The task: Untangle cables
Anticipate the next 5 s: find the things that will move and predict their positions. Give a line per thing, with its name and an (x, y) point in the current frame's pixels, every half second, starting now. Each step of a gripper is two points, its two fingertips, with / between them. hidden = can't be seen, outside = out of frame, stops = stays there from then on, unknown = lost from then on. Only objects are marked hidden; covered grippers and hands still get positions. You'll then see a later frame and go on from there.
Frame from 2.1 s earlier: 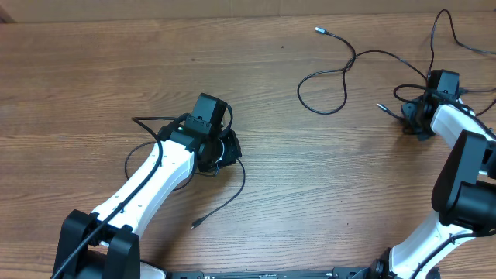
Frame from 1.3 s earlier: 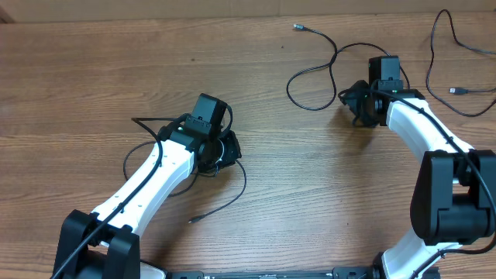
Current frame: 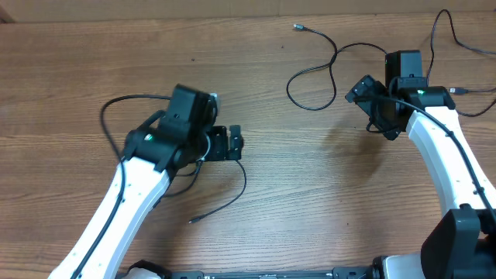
thin black USB cable: (186, 179) (186, 179) (186, 179) (186, 179) (186, 179) (186, 179) (189, 177) (204, 168) (227, 160) (250, 152) (262, 147)
robot's left gripper: (202, 145)/(240, 143) (137, 158)/(177, 142) (99, 189)/(133, 157) (92, 198)/(115, 158) (96, 198)/(120, 160) (96, 199)/(121, 161) (96, 200)/(121, 162) (96, 200)/(121, 162) (113, 194)/(136, 158) (130, 185)/(155, 154) (111, 192)/(136, 158)
robot's right gripper: (352, 96)/(379, 122) (309, 103)/(342, 120) (257, 121)/(294, 125) (224, 156)/(253, 150) (223, 164)/(243, 151) (225, 166)/(239, 157) (236, 162)/(236, 162) (275, 143)/(275, 143) (328, 139)/(328, 139) (304, 145)/(321, 145) (251, 133)/(275, 149)

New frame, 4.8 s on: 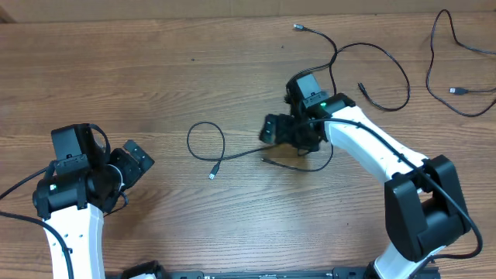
thin black USB cable: (262, 147) (262, 147) (262, 147) (270, 147) (284, 146) (300, 142) stops
robot's left gripper: (119, 188)/(146, 157) (112, 196)/(138, 163) stops
robot's right gripper: (261, 137)/(294, 143) (247, 139)/(264, 160) (247, 141)/(254, 157) (247, 156)/(248, 158) (268, 154)/(268, 154) (305, 134)/(305, 134) (366, 106)/(366, 106) (435, 108)/(435, 109) (327, 128)/(358, 151) (311, 140)/(333, 158) (305, 147)/(322, 161)

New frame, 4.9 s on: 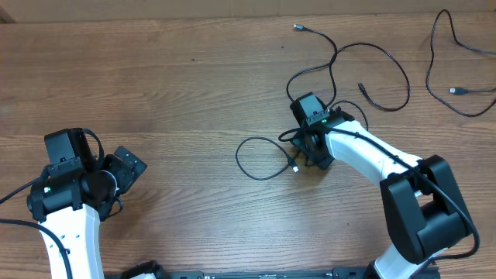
thin black USB cable: (302, 143) (305, 144) (307, 145) (357, 152) (404, 157) (412, 160) stops
robot's right gripper: (304, 143)/(321, 157) (313, 152)/(313, 152) (381, 153)/(381, 153) (481, 145)/(481, 145) outside outside (464, 139)/(477, 180) (395, 114)/(423, 139) (380, 169)/(417, 180) (373, 190)/(410, 202) (373, 190)/(410, 202)

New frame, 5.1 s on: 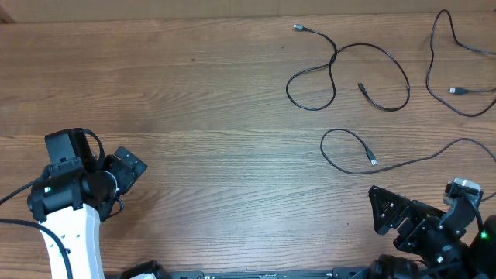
robot's right gripper: (373, 190)/(410, 202) (374, 207)/(417, 204) (386, 179)/(433, 174) (383, 181)/(429, 171) (376, 162)/(421, 150) (360, 157)/(401, 143) (351, 162)/(391, 143) (347, 162)/(385, 145) (351, 159)/(390, 144) (344, 162)/(378, 153) (343, 163)/(381, 152)

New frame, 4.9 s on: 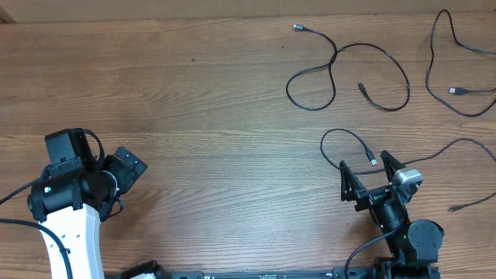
robot's left gripper: (113, 198)/(139, 165) (113, 198)/(139, 165) (113, 198)/(139, 165) (108, 197)/(141, 166) (114, 206)/(152, 183) (116, 218)/(152, 202) (132, 175)/(166, 167) (136, 159)/(176, 159) (138, 163)/(179, 164) stops

